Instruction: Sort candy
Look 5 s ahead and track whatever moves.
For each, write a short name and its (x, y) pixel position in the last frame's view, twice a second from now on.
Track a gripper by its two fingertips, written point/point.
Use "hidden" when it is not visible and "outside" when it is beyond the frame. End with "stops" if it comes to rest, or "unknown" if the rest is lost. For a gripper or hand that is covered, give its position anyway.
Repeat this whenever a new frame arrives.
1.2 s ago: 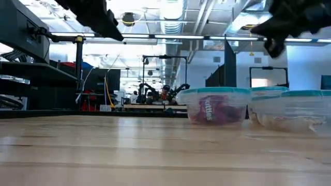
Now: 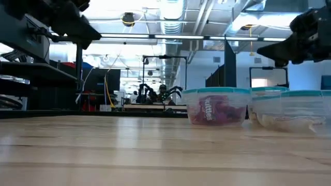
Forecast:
left gripper: (100, 39)/(101, 36) (80, 65)/(80, 61) (73, 55)/(74, 52) (64, 40)/(65, 37) (62, 36)/(63, 34) (64, 38)/(65, 35) (64, 38)/(65, 35) (64, 38)/(65, 35) (66, 40)/(67, 37) stops
right gripper: (257, 52)/(258, 50) (254, 60)/(255, 58) stops

